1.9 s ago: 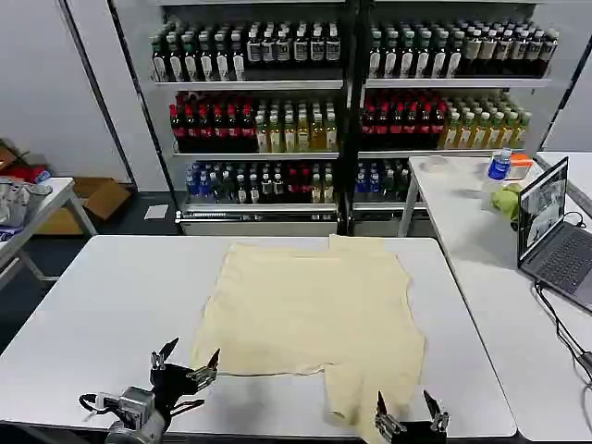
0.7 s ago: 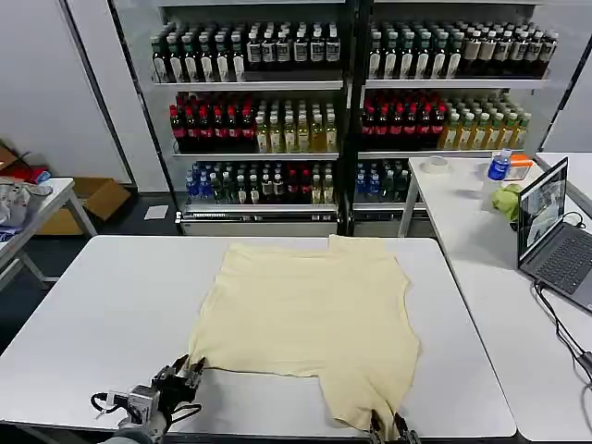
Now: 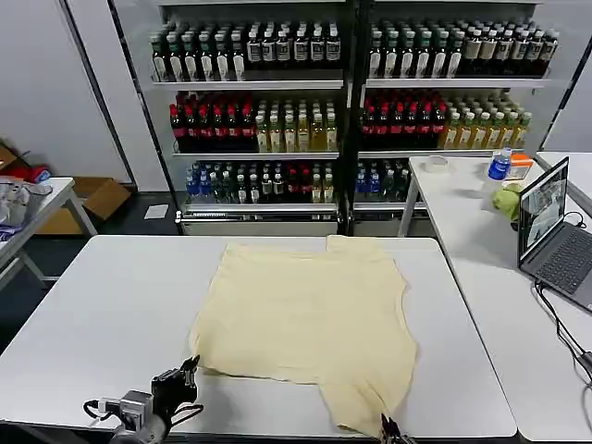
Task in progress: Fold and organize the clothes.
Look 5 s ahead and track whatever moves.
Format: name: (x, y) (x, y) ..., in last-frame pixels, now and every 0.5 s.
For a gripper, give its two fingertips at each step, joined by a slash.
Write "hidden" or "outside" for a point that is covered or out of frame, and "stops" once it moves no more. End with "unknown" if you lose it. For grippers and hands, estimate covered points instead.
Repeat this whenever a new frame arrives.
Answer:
pale yellow T-shirt: (308, 322) (312, 324) (312, 315) (309, 309) (307, 304) stops
robot's left gripper: (198, 356)/(198, 356) (196, 353)/(197, 353) (188, 348)/(189, 348) (193, 342)/(193, 342) (198, 334)/(198, 334) (203, 331)/(204, 331) (193, 323)/(223, 331) (188, 323)/(218, 331) (180, 327)/(212, 334) (197, 332)/(198, 332) (198, 336)/(199, 336)
robot's right gripper: (385, 413)/(385, 413) (403, 397)/(403, 397) (416, 369)/(416, 369) (409, 341)/(409, 341) (396, 324)/(396, 324) (385, 313)/(385, 313) (364, 318)/(396, 310) (369, 323)/(402, 316) (391, 336)/(425, 333) (397, 342)/(416, 341) (403, 349)/(403, 349)

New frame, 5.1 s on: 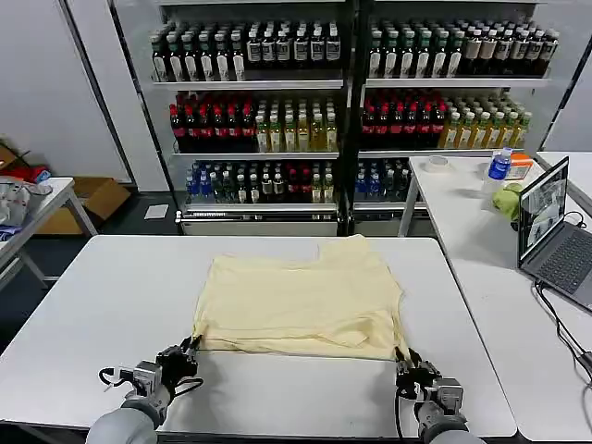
pale yellow T-shirt: (302, 303) (305, 312) (305, 332) (302, 344) stops
robot's left gripper: (198, 337)/(198, 337) (197, 342)/(198, 342) (194, 356)/(194, 356) (164, 374)/(199, 382) (153, 356)/(189, 364) (167, 316)/(200, 320) (197, 287)/(226, 292) (204, 283)/(231, 287) (218, 286)/(219, 286) stops
robot's right gripper: (403, 350)/(403, 350) (410, 356)/(410, 356) (418, 376)/(418, 376) (401, 394)/(439, 388) (407, 354)/(446, 349) (386, 309)/(419, 306) (373, 277)/(402, 275) (364, 270)/(392, 269) (371, 273)/(371, 273) (370, 276)/(370, 276) (372, 268)/(372, 268)

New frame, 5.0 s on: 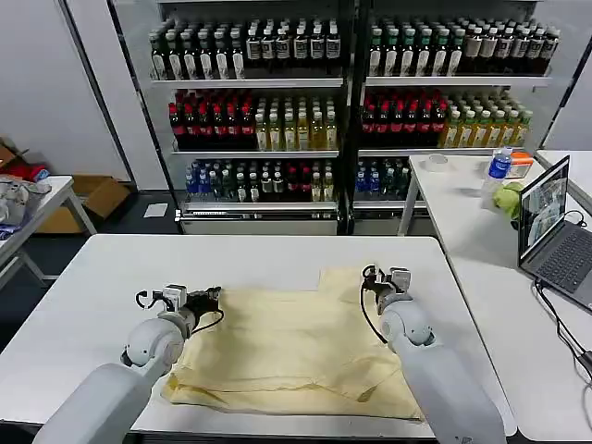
pale yellow T-shirt: (302, 349) (300, 347) (300, 349) (301, 352) (301, 352) (301, 352) (300, 352) (300, 350) (300, 353) (300, 363) (300, 370)
robot's left gripper: (220, 287)/(221, 287) (216, 280)/(217, 280) (211, 286)/(212, 286) (210, 294)/(211, 294) (211, 294)/(212, 294) (212, 294)/(213, 294) (212, 293)/(213, 293) (208, 293)/(209, 293) (204, 293)/(204, 293) (198, 306)/(199, 306) (193, 331)/(194, 331)
robot's right gripper: (372, 268)/(372, 268) (383, 256)/(383, 256) (394, 271)/(394, 271) (385, 274)/(415, 276) (376, 265)/(402, 270) (382, 273)/(382, 273) (380, 271)/(380, 271) (390, 258)/(390, 258) (400, 272)/(400, 272) (409, 304)/(409, 304) (409, 334)/(409, 334)

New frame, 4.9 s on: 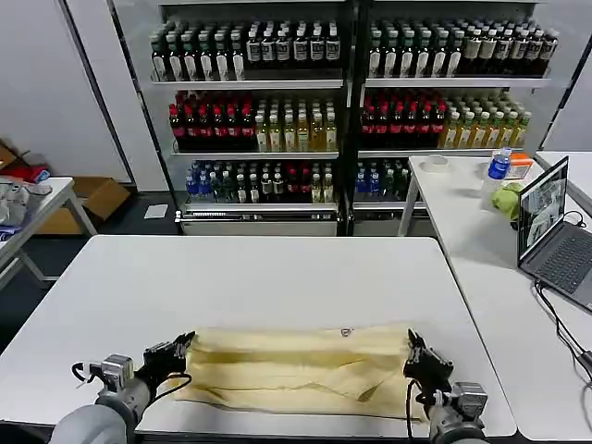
pale yellow T-shirt: (301, 370) (300, 371) (300, 371) (300, 371) (300, 371) (299, 371) (298, 371) (261, 367) (200, 358) (193, 354) (213, 355)
robot's left gripper: (193, 327)/(194, 327) (180, 337)/(206, 342) (178, 338)/(210, 343) (156, 343)/(191, 342) (167, 358)/(200, 353) (192, 357)/(193, 357) (199, 358)/(200, 357) (177, 345)/(177, 345) (85, 319)/(86, 319) (100, 301)/(101, 300) (180, 310)/(181, 309)
robot's right gripper: (410, 330)/(410, 330) (388, 344)/(422, 344) (392, 338)/(427, 337) (406, 330)/(443, 330) (410, 331)/(448, 331) (413, 332)/(451, 332) (413, 330)/(452, 331) (415, 328)/(454, 329) (414, 327)/(453, 328) (416, 332)/(455, 332) (416, 334)/(454, 335)

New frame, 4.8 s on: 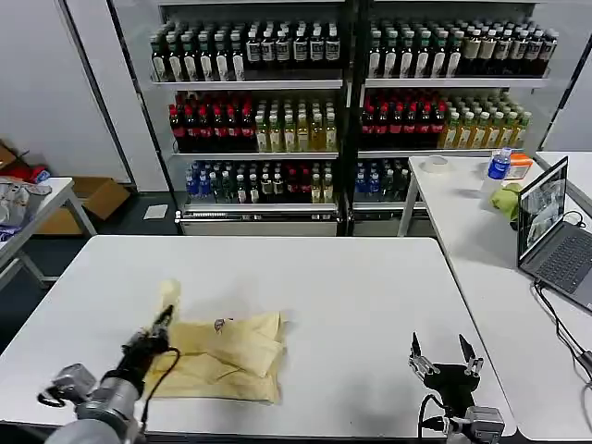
pale yellow T-shirt: (211, 354) (217, 356) (222, 358) (225, 359) (225, 359) (225, 359) (226, 359) (231, 358) (237, 357) (182, 335) (88, 299)
robot's left gripper: (152, 303)/(153, 303) (206, 317)/(207, 317) (228, 329)/(257, 323) (241, 323)/(269, 319) (180, 325)/(210, 318) (150, 338)/(176, 326) (165, 350)/(189, 338) (191, 344)/(193, 342) (196, 343)/(196, 343) (190, 336)/(191, 336) (86, 287)/(86, 287)

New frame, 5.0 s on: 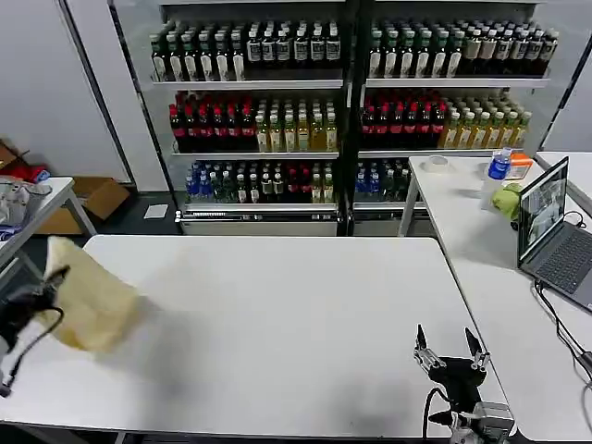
pale yellow T-shirt: (88, 299) (124, 313) (178, 318) (212, 318) (222, 319) (226, 322) (230, 324) (231, 326) (231, 326) (232, 324) (240, 320)
robot's left gripper: (86, 287)/(86, 287) (102, 277)/(103, 277) (211, 322)/(211, 322) (252, 317)/(253, 318) (257, 299)/(286, 313) (234, 296)/(266, 304) (185, 300)/(219, 301) (175, 301)/(209, 300) stops
robot's right gripper: (422, 326)/(462, 328) (423, 326)/(463, 329) (423, 329)/(463, 332) (417, 327)/(456, 330) (403, 327)/(441, 328) (366, 318)/(399, 323) (305, 300)/(332, 309) (273, 298)/(299, 307) (272, 308)/(289, 314) (278, 313)/(278, 313) (282, 301)/(282, 301)

